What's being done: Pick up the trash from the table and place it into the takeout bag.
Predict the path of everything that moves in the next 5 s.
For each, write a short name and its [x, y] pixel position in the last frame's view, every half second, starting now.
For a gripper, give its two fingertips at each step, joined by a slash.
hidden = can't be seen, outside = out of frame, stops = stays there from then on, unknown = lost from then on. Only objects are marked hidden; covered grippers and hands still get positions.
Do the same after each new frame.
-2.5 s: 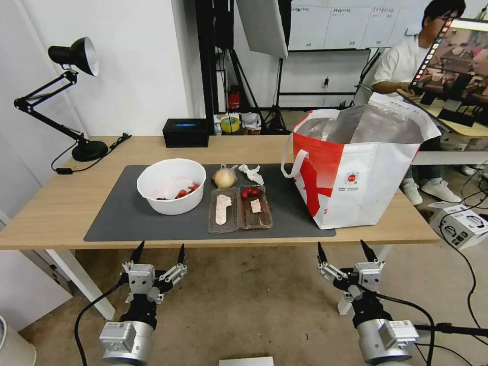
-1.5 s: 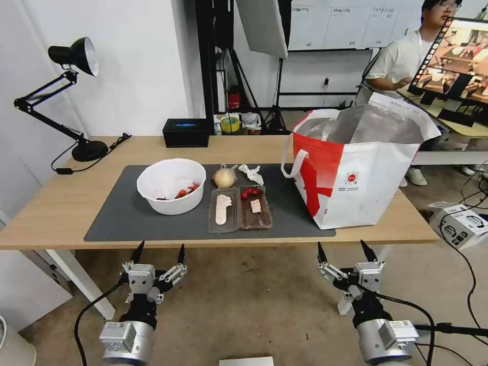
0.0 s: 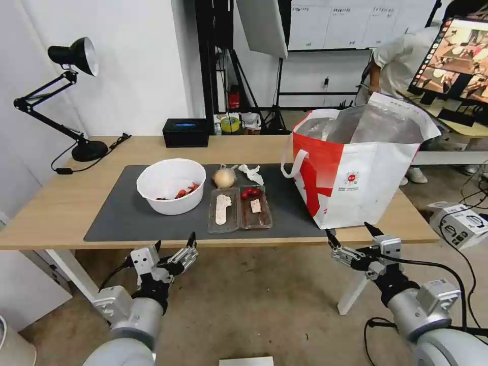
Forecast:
clear plastic clamshell food container: [240, 209] [240, 209] [240, 209] [240, 209] [240, 209] [240, 209] [240, 209] [240, 206] [242, 203] [247, 202] [253, 204]
robot's left gripper: [158, 244]/[194, 234] [182, 246]/[210, 228] [208, 256]/[226, 230] [221, 243]/[234, 216] [229, 239]/[243, 214] [232, 234]/[246, 210] [231, 234]/[245, 209] [229, 229]/[241, 204] [225, 220]/[236, 195] [225, 212]/[237, 186] [243, 207]/[256, 182]

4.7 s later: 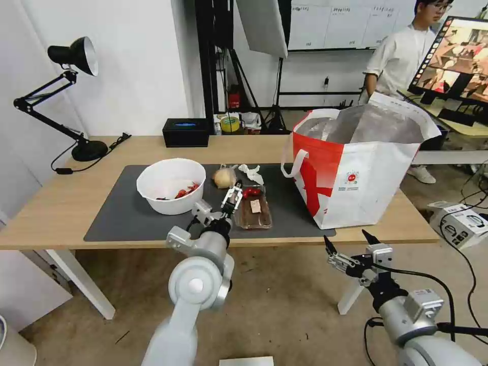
robot's left gripper: [229, 206]/[241, 180] [255, 208]/[270, 184] [256, 201]/[279, 186] [257, 195]/[272, 199] [263, 205]/[263, 206] [259, 208]/[259, 208] [252, 210]/[253, 210] [250, 209]/[250, 209] stops
robot's right gripper: [363, 233]/[325, 238] [370, 235]/[331, 239] [376, 237]/[336, 240] [365, 227]/[334, 222] [352, 210]/[329, 202] [328, 195]/[313, 181] [293, 201]/[277, 186] [280, 202]/[263, 187] [274, 202]/[255, 188] [266, 204]/[246, 191] [262, 205]/[241, 193]

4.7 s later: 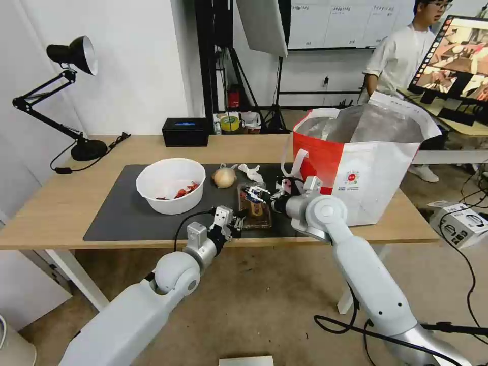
clear plastic clamshell food container: [254, 205] [252, 206] [250, 206] [246, 201] [275, 124] [328, 112] [361, 112] [352, 123] [349, 117] [345, 119] hidden
robot's left gripper: [248, 210]/[248, 210] [249, 209]/[249, 209] [249, 209]/[249, 209] [227, 206]/[227, 207] [194, 225]/[211, 228] [185, 228]/[215, 234] [188, 229]/[219, 235] [188, 230]/[220, 236] [191, 233]/[222, 238] stops
robot's right gripper: [264, 203]/[244, 191] [261, 206]/[241, 195] [257, 206]/[248, 201] [251, 196]/[250, 196] [283, 115]/[283, 115] [364, 82]/[364, 82] [368, 114]/[368, 114] [360, 123]/[360, 123] [357, 111]/[357, 111] [351, 117]/[351, 117] [352, 120]/[347, 116]

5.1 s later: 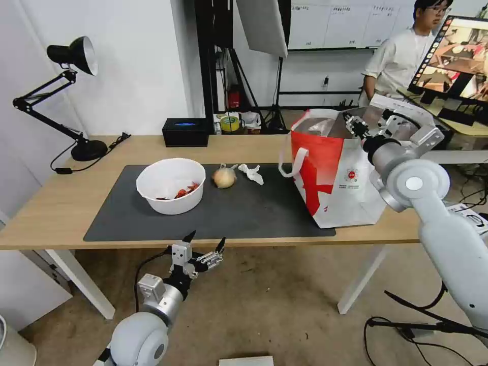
robot's left gripper: [194, 233]/[225, 239] [193, 233]/[224, 239] [189, 231]/[221, 237] [178, 226]/[211, 231] [171, 224]/[204, 229] [152, 229]/[187, 233] [147, 243]/[181, 247] [144, 250]/[179, 254] stops
robot's right gripper: [353, 121]/[345, 114] [357, 129]/[337, 111] [356, 112]/[335, 93] [335, 125]/[309, 121] [337, 172]/[306, 181] [334, 216]/[303, 222] [332, 233]/[301, 238] [329, 238]/[298, 242] [324, 237]/[294, 242] [294, 207]/[264, 213] [264, 185]/[234, 191]

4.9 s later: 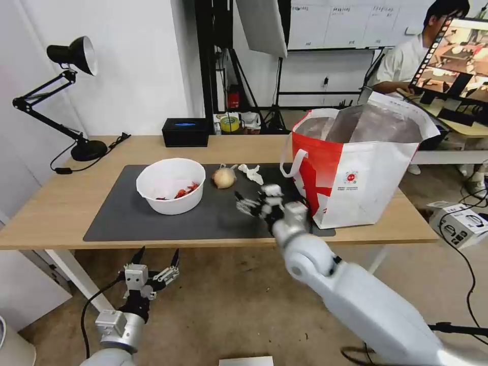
crumpled white tissue: [252, 174] [252, 174] [252, 174] [252, 174] [252, 174] [252, 173] [253, 172] [255, 170] [255, 166] [253, 157] [246, 132]
robot's right gripper: [267, 190]/[238, 196] [262, 164]/[233, 166] [275, 165]/[248, 164] [273, 170]/[247, 168] [274, 172]/[248, 171] [273, 173]/[248, 173] [267, 174]/[251, 174] [259, 175]/[259, 175] [256, 173]/[256, 173] [253, 160]/[252, 160] [240, 146]/[240, 146]

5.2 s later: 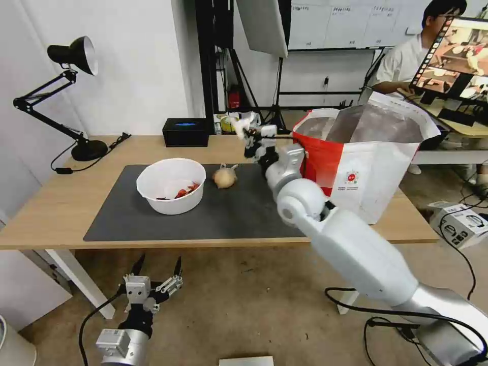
crumpled white tissue: [244, 124] [293, 92] [332, 97] hidden hidden hidden hidden hidden hidden hidden hidden
robot's left gripper: [143, 257]/[181, 258] [146, 260]/[183, 261] [151, 258]/[188, 260] [153, 257]/[189, 259] [154, 254]/[190, 257] [151, 253]/[188, 255] [156, 249]/[192, 252] [154, 251]/[190, 254] [151, 255]/[187, 258] stops
robot's right gripper: [244, 132]/[243, 132] [290, 90]/[290, 90] [336, 103]/[336, 103] [347, 114]/[346, 114] [360, 112]/[340, 110] [355, 109]/[318, 108] [325, 152]/[290, 163] [320, 211]/[286, 224] [311, 250]/[280, 259] [310, 248]/[279, 257] [306, 232]/[275, 242]

